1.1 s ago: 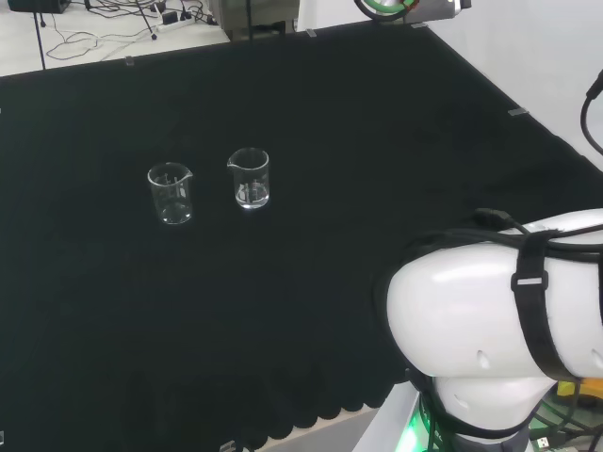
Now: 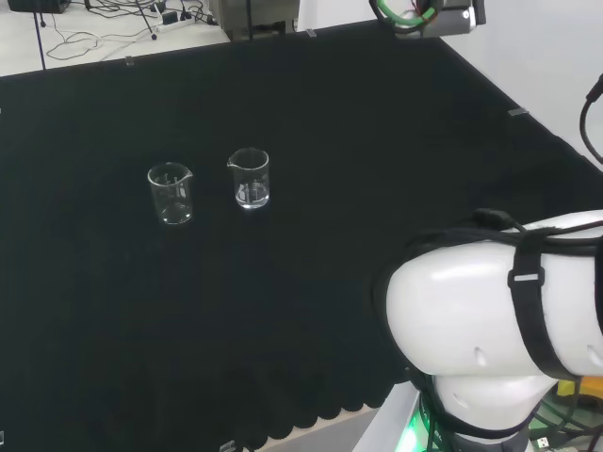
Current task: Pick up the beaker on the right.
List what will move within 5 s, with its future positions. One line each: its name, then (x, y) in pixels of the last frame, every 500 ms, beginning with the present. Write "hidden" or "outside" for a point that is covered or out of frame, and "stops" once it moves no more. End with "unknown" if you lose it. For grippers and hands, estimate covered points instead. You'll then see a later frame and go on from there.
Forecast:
robot's hand: outside outside (347, 32) (323, 88) (284, 123) (279, 145) (272, 149) (260, 158) (251, 158) (244, 162) (237, 165)

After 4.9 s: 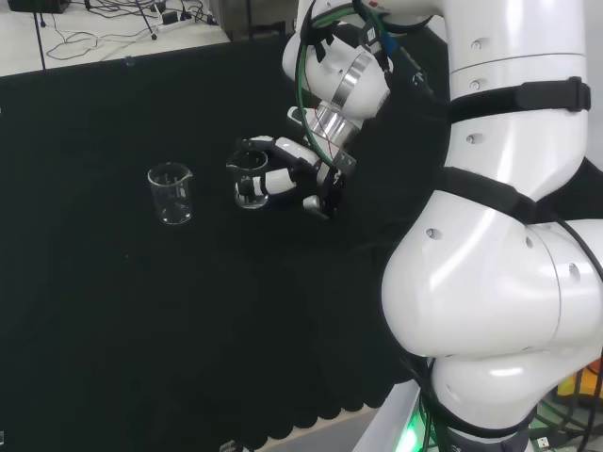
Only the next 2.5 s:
glass beaker with clear liquid: (250, 178) (249, 177) (248, 176) (246, 175) (253, 165) (262, 148)
robot's hand: (236, 166) (235, 168) (234, 173) (232, 175) (233, 175) (245, 148)

